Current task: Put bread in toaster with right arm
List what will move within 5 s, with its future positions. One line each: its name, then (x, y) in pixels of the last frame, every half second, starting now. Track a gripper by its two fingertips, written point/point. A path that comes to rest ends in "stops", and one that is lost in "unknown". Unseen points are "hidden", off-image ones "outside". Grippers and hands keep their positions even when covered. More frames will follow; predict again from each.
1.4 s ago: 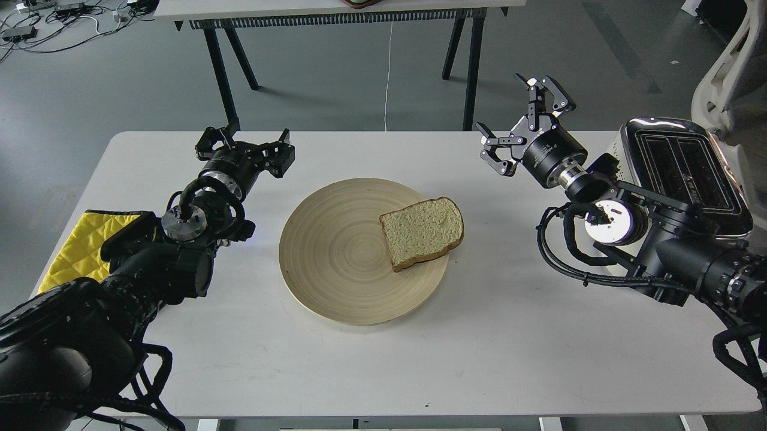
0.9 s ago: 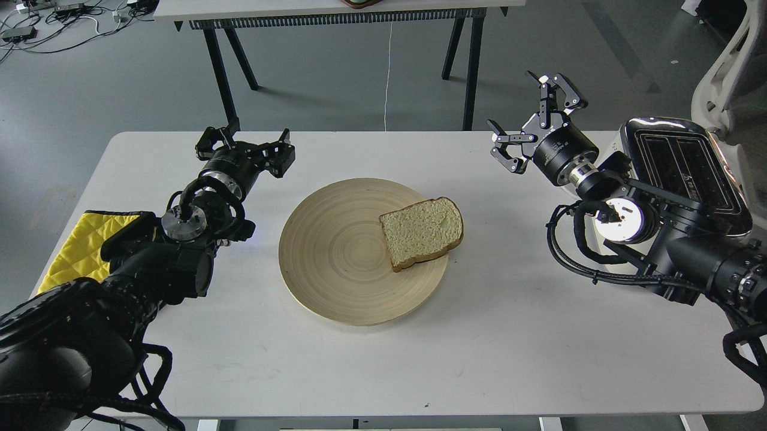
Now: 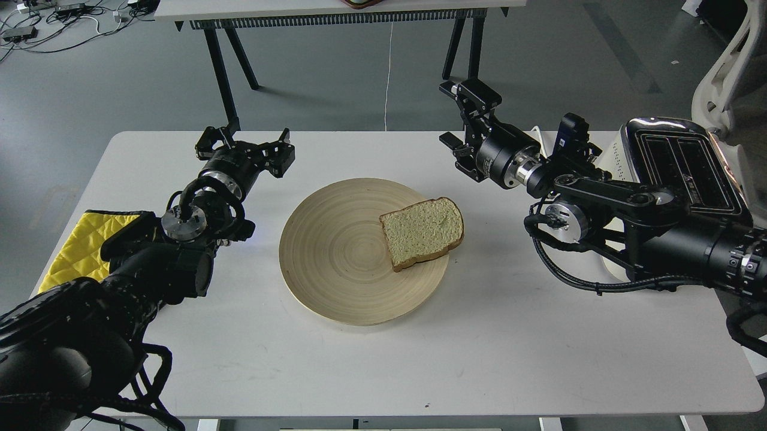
slice of bread: (422, 232) (422, 232) (422, 232) (421, 232) (419, 232) (417, 230) (416, 217) (443, 152) (573, 68) (703, 83) (706, 137)
robot's right gripper: (447, 92)/(447, 138) (485, 132)/(500, 167) (461, 183)/(476, 216) (450, 194)/(462, 219) (446, 207)/(453, 220) (446, 206)/(450, 213) (445, 197)/(447, 202) (470, 128)/(471, 132) outside/(637, 3) (766, 48)/outside (742, 103)/(747, 106)

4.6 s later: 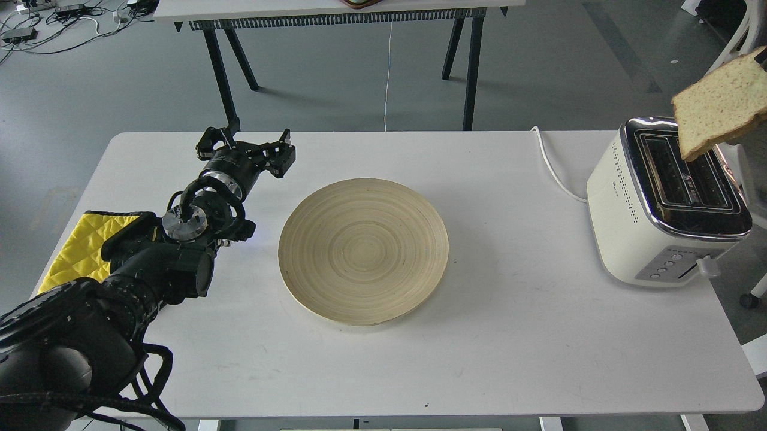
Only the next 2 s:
slice of bread: (723, 103) (701, 147) (701, 150) (687, 156) hidden
robot's right gripper: (766, 67)/outside (735, 107)/(739, 110) (727, 107)/(752, 124) (689, 86)/(726, 116) (525, 62)/(532, 111)

